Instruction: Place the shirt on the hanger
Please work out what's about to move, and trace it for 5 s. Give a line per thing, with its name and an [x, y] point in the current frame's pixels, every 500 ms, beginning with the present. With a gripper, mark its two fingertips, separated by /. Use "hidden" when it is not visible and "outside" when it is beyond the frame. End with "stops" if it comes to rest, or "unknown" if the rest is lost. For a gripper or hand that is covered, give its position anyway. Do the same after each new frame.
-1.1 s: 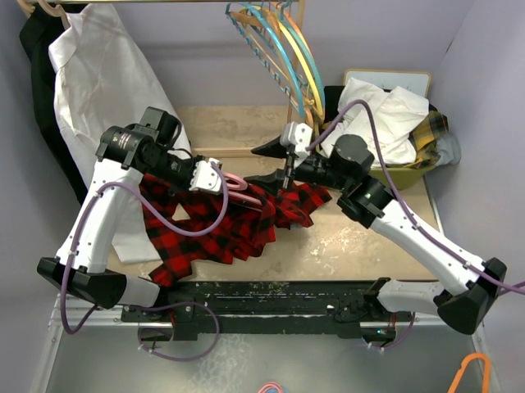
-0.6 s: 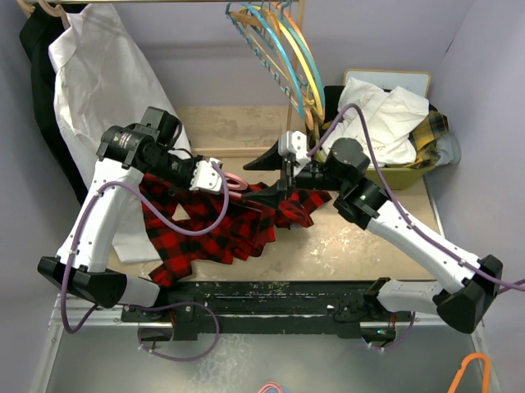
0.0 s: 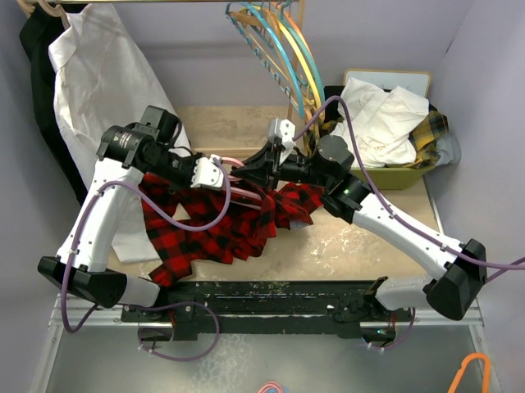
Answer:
red and black plaid shirt: [219, 220] [218, 219] [219, 220] [219, 220] [219, 221] [218, 220] [217, 213] [218, 193] [202, 181] [215, 171] [227, 168]
pink plastic hanger: [232, 189] [234, 189] [237, 188] [235, 187] [234, 186] [234, 184] [235, 172] [225, 145] [192, 124] [203, 108] [214, 101]
robot's left gripper: [208, 188]/[208, 190] [209, 186]/[209, 188] [199, 181]/[199, 186] [201, 180]/[200, 186] [202, 180]/[201, 185] [201, 185]/[201, 186] [199, 158]/[199, 189] [159, 100]/[184, 132] [110, 105]/[154, 108] [168, 164]/[199, 175] [179, 170]/[208, 186]
robot's right gripper: [231, 170]/[232, 169] [239, 171]/[240, 170] [249, 170]/[250, 169] [243, 168]/[243, 167] [241, 166]/[242, 165] [243, 164]/[243, 163] [247, 148]/[247, 147] [238, 121]/[239, 121] [202, 105]/[203, 104] [227, 93]/[228, 93] [229, 86]/[229, 87]

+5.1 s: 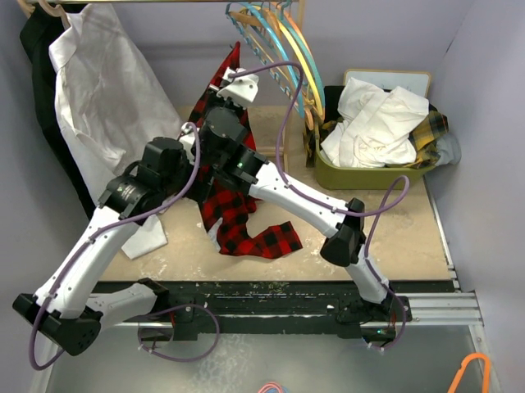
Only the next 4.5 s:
red and black plaid shirt: [229, 168] [231, 168] [217, 178] [192, 149] [167, 119] [161, 117] [151, 118] stops
pink plastic hanger: [215, 101] [221, 102] [215, 123] [180, 82] [145, 40] [131, 36] [107, 35] [97, 34] [98, 35] [102, 39]
robot's left gripper: [180, 170]/[208, 186] [199, 167]/[200, 167] [172, 182]/[173, 182] [130, 154]/[131, 155] [128, 112]/[129, 113] [121, 105]/[122, 105] [102, 103]/[103, 103] [89, 103]/[90, 103] [89, 101]/[91, 101] [90, 102]/[98, 104]
robot's right gripper: [229, 87]/[230, 87] [234, 87]/[235, 87] [227, 45]/[264, 64] [273, 40]/[304, 58] [264, 77]/[295, 89] [264, 75]/[295, 86] [252, 82]/[283, 90] [246, 87]/[277, 93] [227, 117]/[255, 106] [218, 130]/[243, 114]

